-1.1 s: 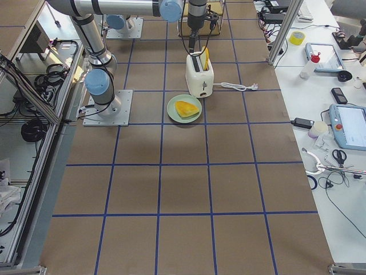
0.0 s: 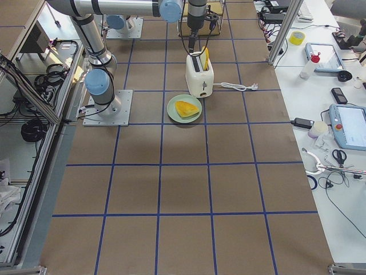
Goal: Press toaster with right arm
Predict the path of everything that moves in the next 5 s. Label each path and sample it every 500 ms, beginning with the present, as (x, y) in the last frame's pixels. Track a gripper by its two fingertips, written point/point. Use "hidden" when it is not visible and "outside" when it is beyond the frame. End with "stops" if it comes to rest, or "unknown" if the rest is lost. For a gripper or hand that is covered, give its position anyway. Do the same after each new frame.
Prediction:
black robot gripper: (191, 52)/(192, 50) (191, 52)/(192, 50) (192, 52)/(193, 50) (194, 51)/(194, 49) (196, 51)/(196, 49) (198, 60)/(198, 58) (200, 73)/(201, 71) (201, 81)/(201, 79) (201, 86)/(202, 84) (202, 87)/(202, 85) (202, 89)/(203, 87)

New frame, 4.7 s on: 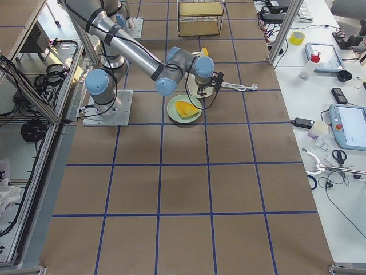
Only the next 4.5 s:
black robot gripper: (202, 88)/(202, 86) (202, 90)/(203, 88) (203, 92)/(203, 90) (202, 92)/(203, 90) (201, 91)/(202, 89) (200, 89)/(200, 87) (199, 86)/(199, 84) (198, 75)/(198, 73) (196, 60)/(197, 59) (195, 55)/(195, 54)

